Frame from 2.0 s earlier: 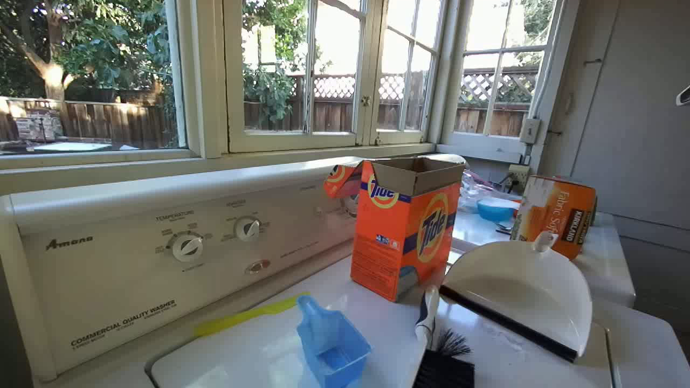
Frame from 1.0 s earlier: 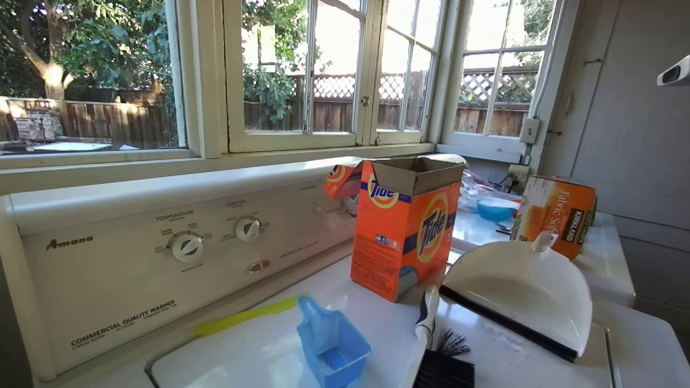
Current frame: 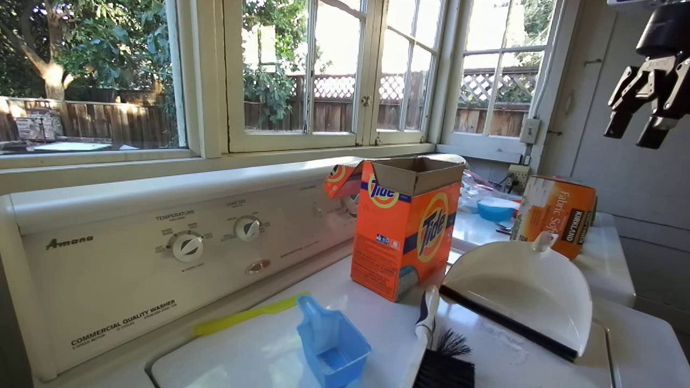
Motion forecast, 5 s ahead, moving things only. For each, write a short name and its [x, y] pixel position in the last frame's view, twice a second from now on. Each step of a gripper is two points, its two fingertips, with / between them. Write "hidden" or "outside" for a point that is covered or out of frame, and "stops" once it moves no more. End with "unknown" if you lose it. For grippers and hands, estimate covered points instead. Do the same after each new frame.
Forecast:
gripper: [612, 138]/[644, 148] [607, 137]/[634, 146] [558, 124]/[575, 134] [539, 135]/[540, 140] [536, 132]/[529, 138] [526, 143]/[502, 147] [514, 142]/[486, 142] [514, 142]/[486, 141] [510, 143]/[482, 140] [502, 150]/[472, 148] [481, 158]/[450, 155]

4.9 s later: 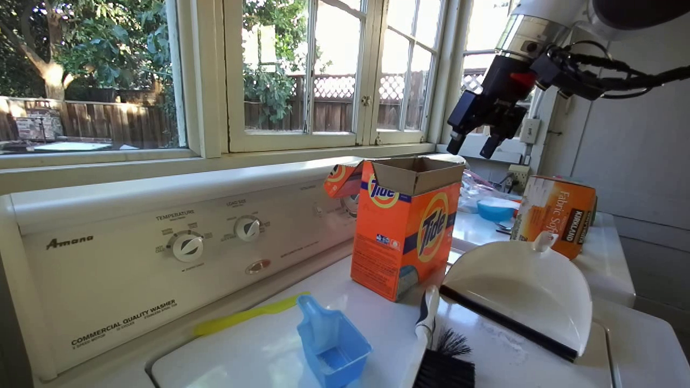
orange Tide detergent box: [405, 226] [405, 226] [408, 226] [427, 227] [436, 222] [444, 207] [453, 190] [465, 181] [473, 193] stops
white dustpan: [522, 294] [522, 294] [522, 294] [527, 294] [534, 296] stops
gripper: [483, 157]/[452, 155] [475, 164]/[443, 160] [470, 181]/[441, 179] [453, 187]/[443, 185] [452, 177]/[451, 177] [463, 170]/[462, 170] [486, 156]/[485, 155] [503, 153]/[502, 153] [513, 149]/[505, 146] [512, 124]/[484, 113] [507, 124]/[467, 108]

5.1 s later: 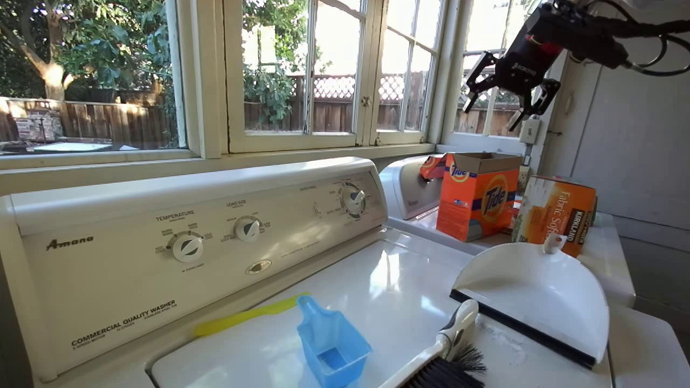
white hand brush with black bristles: [441, 362] [441, 362] [441, 362] [441, 362] [441, 362] [441, 362] [441, 362] [441, 362] [441, 362] [433, 359] [408, 351]
gripper: [507, 129]/[467, 113] [512, 171]/[469, 155] [518, 200]/[474, 188] [522, 204]/[468, 189] [527, 241]/[463, 225] [507, 281]/[444, 264] [501, 310]/[438, 293] [497, 319]/[434, 302] [490, 325]/[436, 311] [465, 322]/[445, 316] [437, 297]/[421, 290]

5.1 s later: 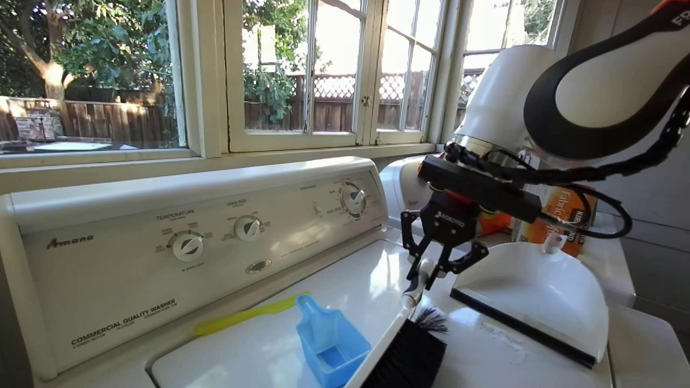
white hand brush with black bristles: [401, 349] [410, 333] [418, 316] [437, 300] [463, 283] [488, 267] [488, 247] [468, 242] [464, 249] [482, 251] [491, 244]
blue plastic scoop: [332, 344] [325, 341] [319, 338] stops
gripper: [426, 288]/[411, 280] [407, 261]/[394, 253] [409, 244]/[397, 237] [425, 228]/[415, 222] [449, 218]/[439, 214] [465, 199]/[456, 197] [470, 175]/[461, 172] [464, 168]/[455, 163] [464, 175]/[455, 170] [473, 181]/[464, 177] [482, 168]/[473, 165]

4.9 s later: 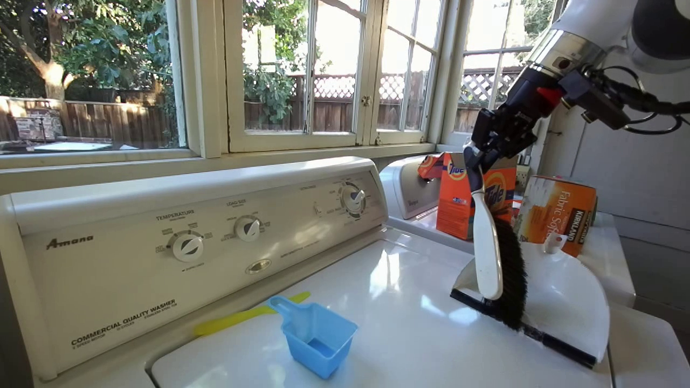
white hand brush with black bristles: [495, 247] [482, 234] [469, 222] [460, 214] [461, 218] [484, 243] [492, 249] [499, 269] [516, 280] stops
gripper: [479, 172]/[470, 170] [484, 153]/[475, 149] [484, 136]/[475, 130] [487, 142]/[479, 135] [499, 145]/[492, 137] [522, 169]/[515, 162] [543, 181]/[537, 174] [555, 180]/[549, 174] [568, 173]/[561, 168] [565, 170]/[539, 155] [568, 183]/[529, 165]

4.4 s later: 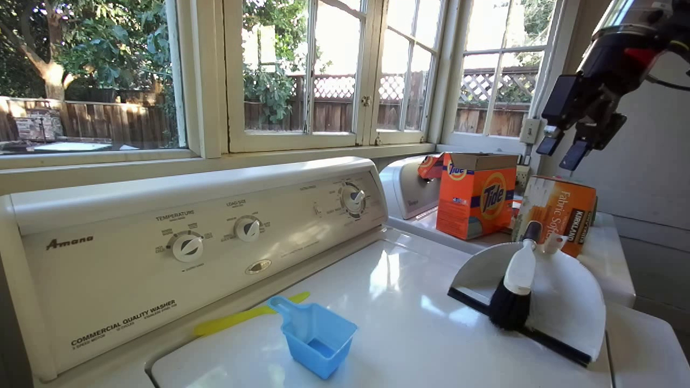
white hand brush with black bristles: [516, 280] [516, 280] [516, 280] [516, 280] [516, 280] [516, 280] [516, 280] [516, 280] [517, 283] [518, 283] [512, 260]
gripper: [565, 169]/[545, 157] [568, 176]/[532, 158] [552, 203]/[507, 188] [550, 209]/[502, 194] [553, 237]/[501, 224] [554, 262]/[500, 252] [544, 271]/[491, 260] [545, 270]/[494, 261] [532, 271]/[506, 266] [526, 268]/[503, 264] [520, 246]/[497, 240]

